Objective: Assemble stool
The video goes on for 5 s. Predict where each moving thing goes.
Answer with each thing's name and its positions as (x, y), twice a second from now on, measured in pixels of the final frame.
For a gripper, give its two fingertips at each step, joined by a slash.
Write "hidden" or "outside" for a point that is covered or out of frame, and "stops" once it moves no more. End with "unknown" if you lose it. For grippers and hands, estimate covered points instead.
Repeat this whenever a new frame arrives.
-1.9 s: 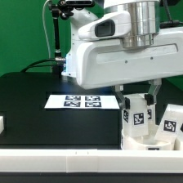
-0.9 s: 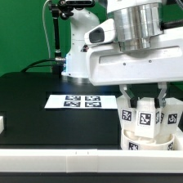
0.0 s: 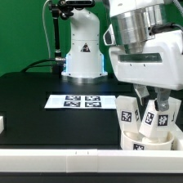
gripper: (149, 106)/(160, 109) (148, 100)/(170, 104) (146, 99)/(176, 100) (147, 98)/outside (145, 100)/(181, 93) (149, 102)/(171, 94) (153, 103)/(160, 95) (163, 109)/(152, 101) (166, 116)/(148, 107) (160, 116)/(151, 111) (158, 116)/(152, 111)

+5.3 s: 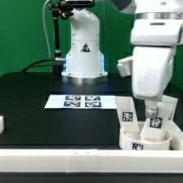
white stool leg: (156, 122) (158, 122) (159, 123) (166, 123) (166, 124) (165, 124) (166, 124) stops
white stool leg: (163, 115) (162, 115) (158, 114) (142, 115) (138, 117) stops
white stool leg: (127, 117) (128, 117) (127, 118) (137, 126) (143, 130) stops
round white stool seat: (146, 138) (146, 138) (146, 138) (149, 141) (150, 143) stops
gripper: (153, 116)/(154, 111) (149, 116)/(159, 111) (148, 115)/(163, 112) (155, 114)/(174, 113) (158, 113)/(177, 115) (161, 112)/(178, 115) (160, 112)/(181, 117) (158, 96)/outside (155, 97)/outside (160, 97)/outside (167, 99)/outside

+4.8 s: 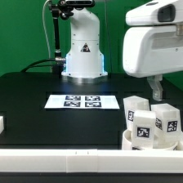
white stool leg: (144, 131) (144, 131) (144, 131) (144, 131) (144, 131) (141, 131) stops
gripper: (163, 98)/outside (173, 100)/(181, 93) (179, 108)/(172, 98) outside/(165, 103) (180, 119)/(163, 109) (177, 118)/(166, 111) (174, 118)/(168, 112) (169, 116)/(177, 112) (166, 115)/(180, 113) (161, 114)/(180, 114) (161, 113)/(180, 116)

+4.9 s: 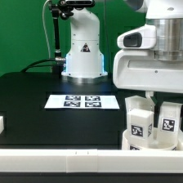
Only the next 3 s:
white stool leg: (139, 117) (138, 117) (139, 117) (141, 115) (143, 113) (145, 114) (145, 116)
white stool leg: (140, 130) (141, 130) (141, 130) (139, 128) (137, 126) (134, 125) (132, 125)
gripper: (160, 113)/(180, 115) (162, 113)/(180, 116) (165, 112)/(177, 118) (170, 112)/(175, 118) (174, 112)/(171, 118) (175, 112)/(171, 118) (181, 90)/(175, 99)

